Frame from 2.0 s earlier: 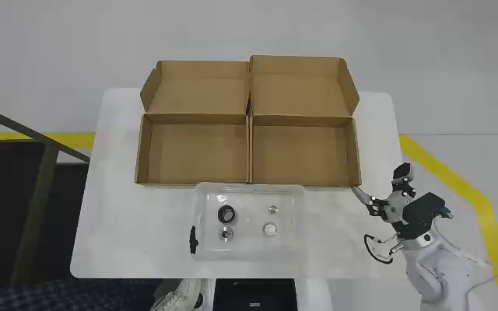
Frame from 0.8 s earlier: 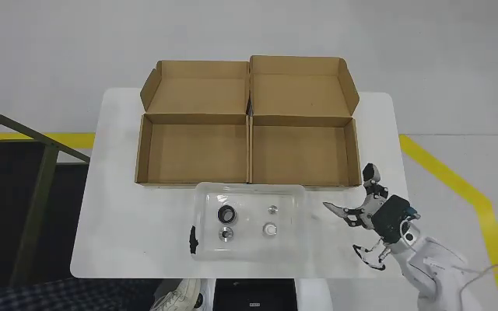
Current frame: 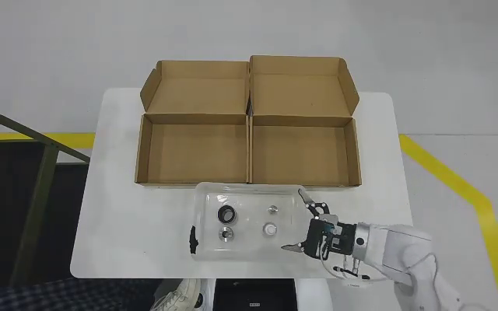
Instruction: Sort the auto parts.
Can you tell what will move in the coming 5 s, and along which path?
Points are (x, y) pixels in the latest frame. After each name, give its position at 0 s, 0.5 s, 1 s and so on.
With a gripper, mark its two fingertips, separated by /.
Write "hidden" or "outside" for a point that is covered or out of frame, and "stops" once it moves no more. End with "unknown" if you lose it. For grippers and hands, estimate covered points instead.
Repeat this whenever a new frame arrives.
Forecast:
white plastic bottle: (269, 229) (269, 229) (269, 229) (269, 229) (269, 229) (273, 218) (282, 200) (290, 182) (293, 168) (295, 157) (294, 147)
robot's right gripper: (282, 248)/(296, 191) (271, 254)/(279, 197) (268, 248)/(273, 201) (265, 242)/(267, 214) (264, 237)/(265, 220) (259, 239)/(260, 222) (263, 214)/(267, 196) (283, 186)/(287, 169) (305, 162)/(308, 148) (305, 153)/(310, 141) (287, 147)/(296, 136)

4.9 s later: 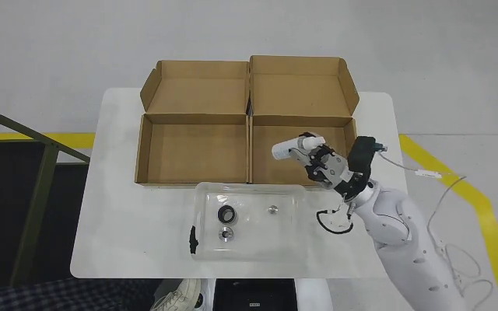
white plastic bottle: (296, 147) (282, 145) (272, 145) (268, 146) stops
robot's right gripper: (291, 148)/(299, 137) (273, 145)/(284, 134) (263, 145)/(273, 135) (259, 147)/(269, 137) (254, 163)/(284, 129) (257, 188)/(284, 141) (262, 227)/(279, 173) (264, 247)/(275, 193) (265, 241)/(276, 191) (266, 231)/(275, 192) (268, 222)/(273, 198)

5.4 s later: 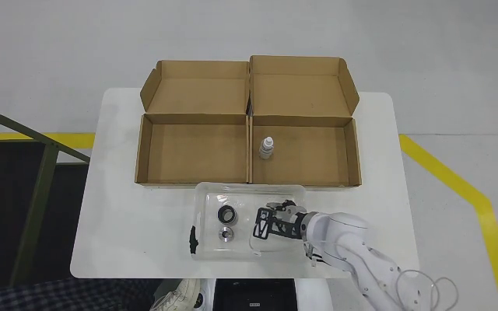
small yellowish vial with silver cap: (273, 210) (264, 208) (256, 198) (265, 177) (286, 163) (291, 160) (289, 158) (292, 155) hidden hidden hidden
robot's right gripper: (269, 212)/(270, 208) (257, 213)/(258, 208) (250, 200)/(252, 195) (262, 178)/(264, 173) (288, 162)/(290, 157) (290, 160)/(292, 155) (285, 158)/(288, 154) (285, 153)/(288, 150) (288, 151)/(291, 148) (283, 153)/(285, 150) (278, 156)/(284, 148)

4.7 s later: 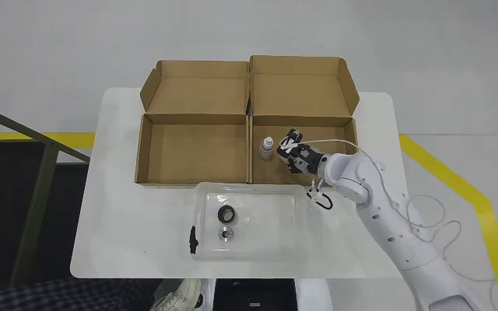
robot's right gripper: (282, 154)/(284, 152) (273, 163)/(289, 142) (275, 170)/(303, 131) (261, 201)/(286, 151) (242, 227)/(260, 172) (230, 239)/(244, 184) (223, 241)/(232, 191) (222, 234)/(229, 195) (222, 226)/(229, 196) (222, 224)/(228, 198) (219, 222)/(223, 200)

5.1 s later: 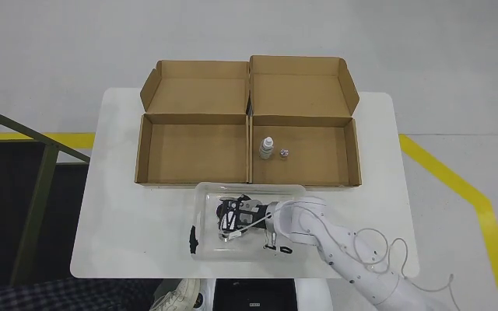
black cylindrical sleeve: (226, 211) (228, 208) (241, 200) (253, 191) (255, 189) (248, 188) (236, 178) (230, 168) (229, 163) stops
robot's right gripper: (219, 222)/(224, 200) (220, 219)/(225, 195) (233, 212)/(240, 186) (247, 200)/(256, 174) (247, 199)/(257, 173) (242, 199)/(251, 173) (224, 188)/(233, 165) (220, 167)/(232, 148) (218, 163)/(230, 145) (219, 164)/(231, 148) (218, 168)/(230, 151)

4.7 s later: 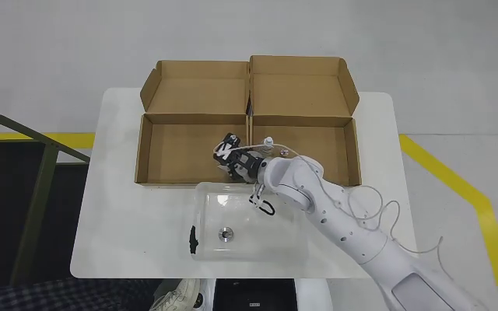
silver metal fitting: (226, 234) (226, 234) (226, 234) (226, 234) (226, 234) (226, 234) (226, 234) hidden hidden (226, 197) (245, 175)
robot's right gripper: (219, 166)/(231, 149) (217, 171)/(230, 152) (213, 168)/(226, 146) (209, 202)/(222, 166) (223, 232)/(231, 189) (230, 246)/(233, 205) (226, 248)/(227, 211) (222, 237)/(222, 223) (221, 231)/(222, 217) (219, 210)/(223, 194) (235, 178)/(240, 163)

